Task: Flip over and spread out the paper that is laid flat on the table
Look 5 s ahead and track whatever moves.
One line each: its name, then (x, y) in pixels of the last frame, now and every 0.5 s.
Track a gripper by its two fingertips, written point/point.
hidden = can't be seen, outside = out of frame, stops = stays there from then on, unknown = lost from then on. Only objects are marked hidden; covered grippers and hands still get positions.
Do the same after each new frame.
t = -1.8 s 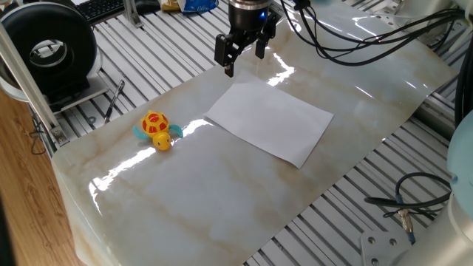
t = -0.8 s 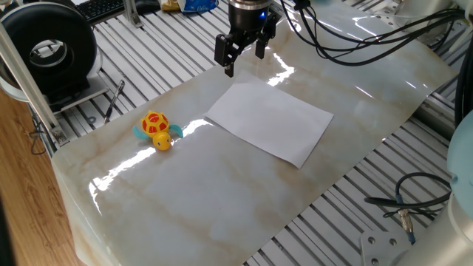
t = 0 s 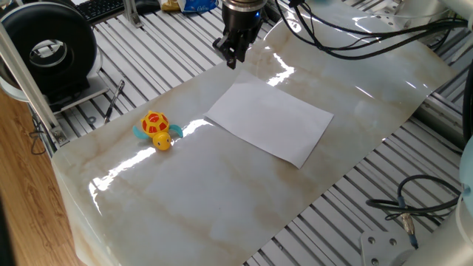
gripper: (232, 65)/(238, 60) (231, 63)/(237, 58) (232, 64)/(238, 59) (235, 64)/(238, 62) (236, 65)/(241, 59) (237, 74)/(245, 64) (242, 75)/(252, 60) (244, 72)/(254, 51) (251, 63)/(251, 62) (244, 71)/(256, 48) (243, 72)/(253, 50)

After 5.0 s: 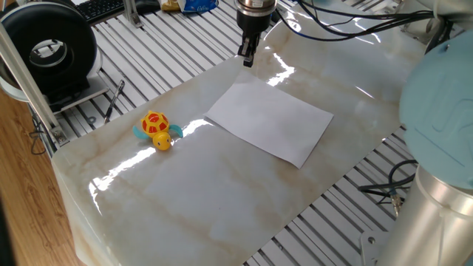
gripper: (243, 72)/(253, 50) (243, 71)/(253, 49) (241, 71)/(251, 50) (242, 71)/(252, 50) (243, 71)/(253, 50) (246, 72)/(255, 50) (248, 66)/(250, 63) (244, 70)/(253, 50) (245, 65)/(247, 60) (246, 62)/(246, 62) (237, 70)/(247, 49)

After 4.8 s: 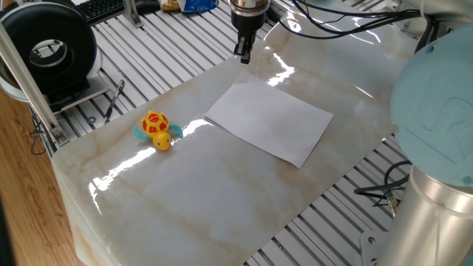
gripper: (242, 69)/(250, 50) (235, 70)/(245, 49) (238, 72)/(245, 49) (241, 73)/(246, 51) (249, 76)/(253, 54) (251, 77)/(256, 56) (254, 72)/(257, 61) (252, 74)/(258, 52) (252, 72)/(255, 55) (252, 76)/(258, 56) (248, 79)/(255, 57)

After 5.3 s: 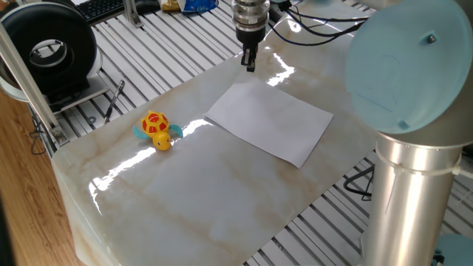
gripper: (251, 70)/(251, 70) (245, 79)/(254, 58) (243, 81)/(254, 62) (245, 71)/(246, 69) (245, 69)/(255, 48) (251, 60)/(253, 55) (246, 65)/(254, 45) (245, 66)/(252, 46) (242, 67)/(247, 48) stops

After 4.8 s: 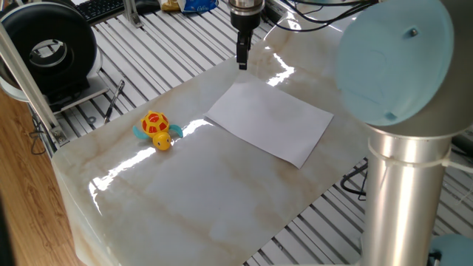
gripper: (243, 68)/(247, 50) (239, 71)/(243, 54) (239, 72)/(242, 59) (239, 72)/(242, 59) (243, 72)/(245, 59) (244, 73)/(246, 59) (245, 74)/(247, 60) (241, 77)/(244, 64) (240, 78)/(243, 66) (238, 77)/(240, 70) (237, 78)/(239, 71)

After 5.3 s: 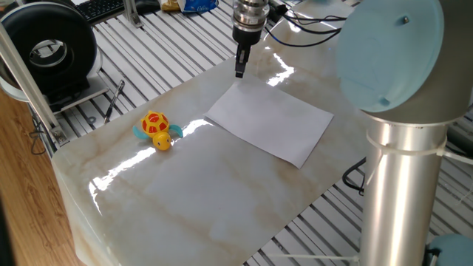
white sheet of paper: (270, 118) (270, 118) (270, 118) (271, 115) (272, 107) (274, 99) (279, 94) (285, 89) (287, 87) (292, 86) (307, 75)
gripper: (238, 77)/(240, 70) (241, 76)/(243, 71) (243, 73)/(244, 73) (247, 64)/(247, 64) (245, 52)/(245, 52) (251, 41)/(251, 40) (252, 31)/(252, 31) (253, 27)/(254, 26) (254, 23)/(254, 23) (259, 22)/(259, 22) (274, 11)/(274, 10)

